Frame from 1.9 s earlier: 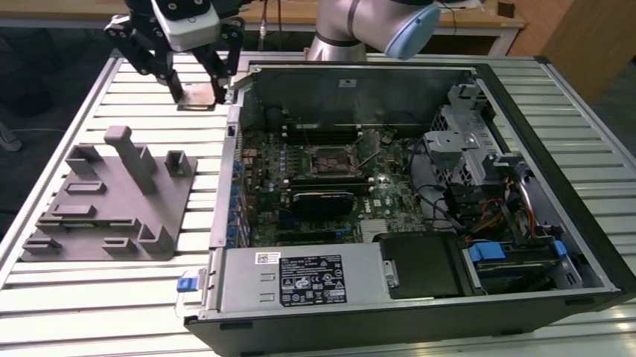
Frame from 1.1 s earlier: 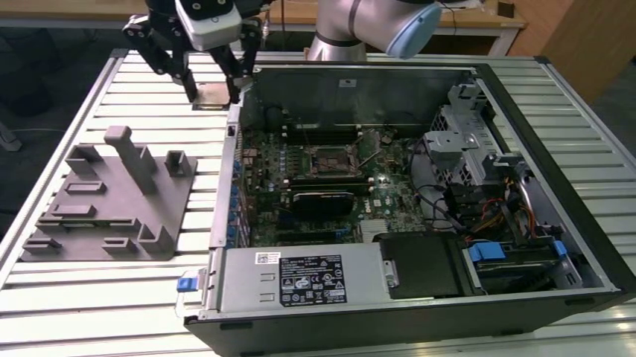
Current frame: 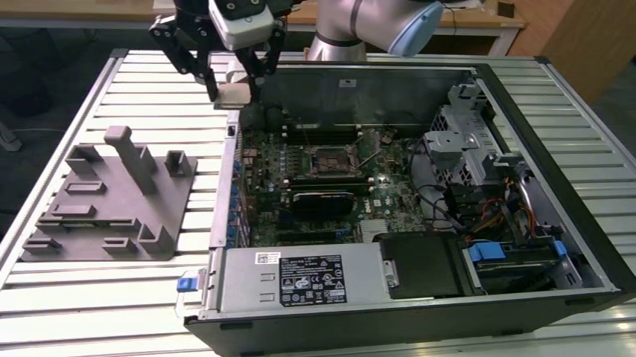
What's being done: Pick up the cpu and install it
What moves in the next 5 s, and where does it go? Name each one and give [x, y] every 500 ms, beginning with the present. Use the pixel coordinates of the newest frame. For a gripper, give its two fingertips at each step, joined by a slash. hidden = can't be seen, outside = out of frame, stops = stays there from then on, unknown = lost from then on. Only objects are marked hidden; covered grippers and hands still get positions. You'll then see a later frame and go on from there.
silver square CPU: [233, 95] [242, 95] [252, 94] [261, 94] [272, 94] [282, 94] [290, 97] [297, 103] [302, 108] [306, 113] [308, 117]
gripper: [253, 98]/[218, 98] [262, 98]/[227, 97] [271, 97]/[237, 97] [280, 97]/[246, 97] [290, 97]/[255, 96] [300, 97]/[266, 96] [308, 100]/[275, 100] [314, 105]/[281, 105] [318, 111]/[286, 110] [321, 115]/[289, 115] [323, 119]/[292, 119]

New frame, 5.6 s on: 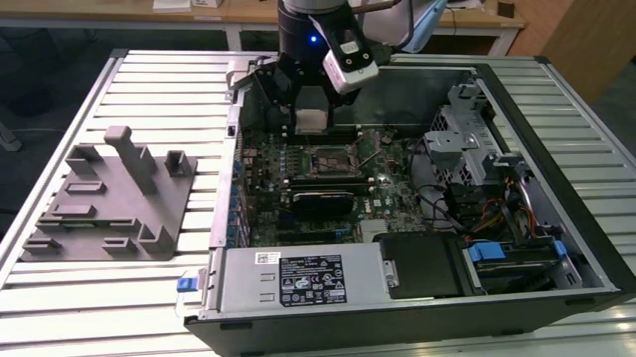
silver square CPU: [311, 122] [316, 124] [321, 127] [326, 129] [330, 132] [332, 135] [333, 138] [334, 141] stops
gripper: [326, 123]/[296, 123] [330, 125]/[300, 125] [335, 128]/[306, 128] [340, 131]/[311, 131] [343, 134]/[315, 134] [345, 136]/[318, 136] [346, 139]/[320, 139] [346, 142]/[319, 142] stops

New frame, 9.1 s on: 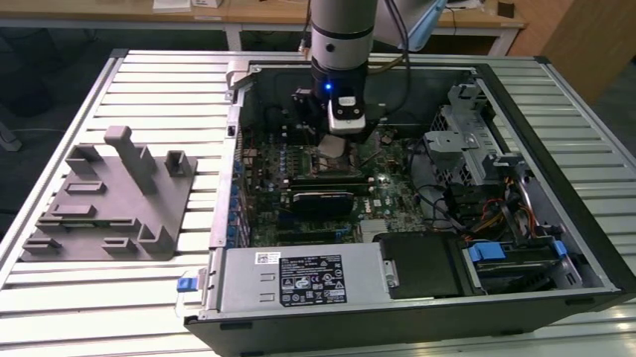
gripper: [345, 153]/[321, 144] [344, 154]/[322, 144] [344, 155]/[322, 144] [343, 156]/[323, 143] [342, 157]/[324, 143] [342, 158]/[325, 143] [341, 159]/[326, 143] [340, 160]/[327, 143] stops

